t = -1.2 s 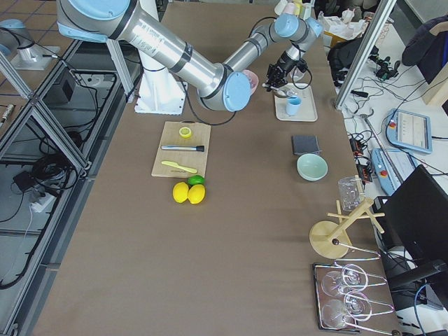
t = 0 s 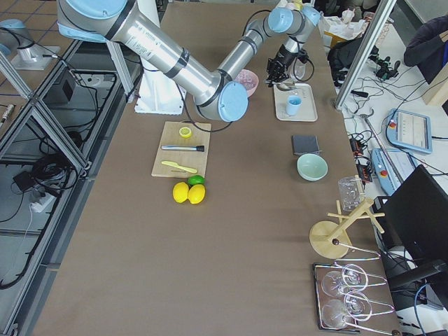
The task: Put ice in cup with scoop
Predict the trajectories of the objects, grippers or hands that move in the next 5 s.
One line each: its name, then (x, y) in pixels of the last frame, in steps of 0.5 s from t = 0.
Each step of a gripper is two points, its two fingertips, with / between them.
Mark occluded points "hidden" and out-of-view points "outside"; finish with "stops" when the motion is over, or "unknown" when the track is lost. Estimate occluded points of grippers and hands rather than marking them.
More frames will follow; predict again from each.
metal ice scoop: (282, 86) (278, 96) (274, 105) (270, 115) (255, 124) (249, 132) (243, 140) stops
robot's right gripper: (266, 84)/(269, 87) (257, 95)/(260, 98) (252, 102)/(254, 105) (248, 116)/(249, 120) (233, 124)/(234, 127) (227, 137)/(227, 140) (223, 140)/(223, 143) (223, 139)/(222, 142) (222, 137)/(222, 141) (223, 129)/(224, 140) (232, 125)/(233, 139)

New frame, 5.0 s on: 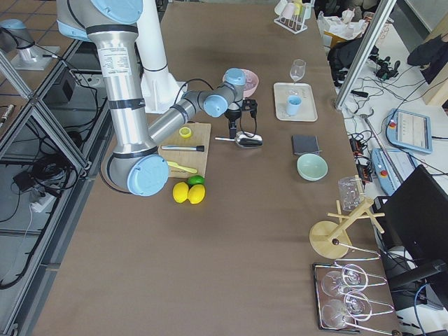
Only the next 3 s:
robot's right gripper: (231, 125)/(232, 139) (244, 133)/(247, 148) (250, 147)/(256, 162) (252, 150)/(257, 166) (249, 177)/(252, 195) (249, 224)/(249, 248) (249, 231)/(247, 256)

